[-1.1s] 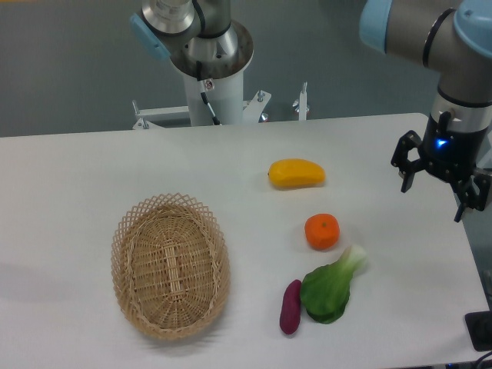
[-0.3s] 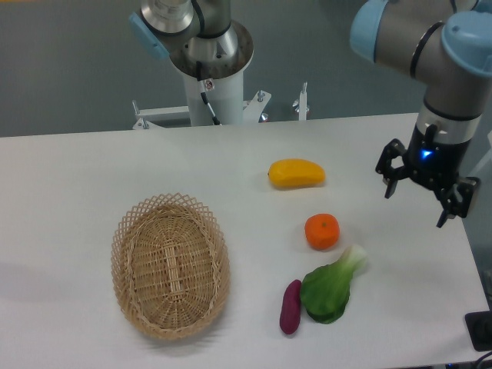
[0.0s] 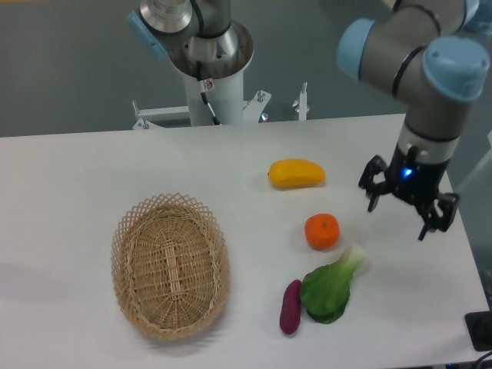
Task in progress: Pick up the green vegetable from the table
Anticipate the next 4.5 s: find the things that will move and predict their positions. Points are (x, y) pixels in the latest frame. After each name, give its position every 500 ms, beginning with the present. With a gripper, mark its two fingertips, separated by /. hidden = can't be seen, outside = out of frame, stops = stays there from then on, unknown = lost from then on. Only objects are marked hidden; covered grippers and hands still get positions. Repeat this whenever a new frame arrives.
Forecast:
green bok choy: (330, 288) (330, 288) (330, 288) (330, 288) (331, 290) (334, 293) (352, 300) (346, 299) (325, 295) (310, 291)
gripper: (417, 233)/(371, 207) (387, 279)/(347, 254) (375, 284)/(336, 262) (365, 277)/(328, 257) (358, 278)/(336, 266) (355, 276)/(345, 271) (376, 283)/(365, 279) (360, 275)/(347, 271) (333, 267)/(319, 264) (331, 267)/(317, 264)

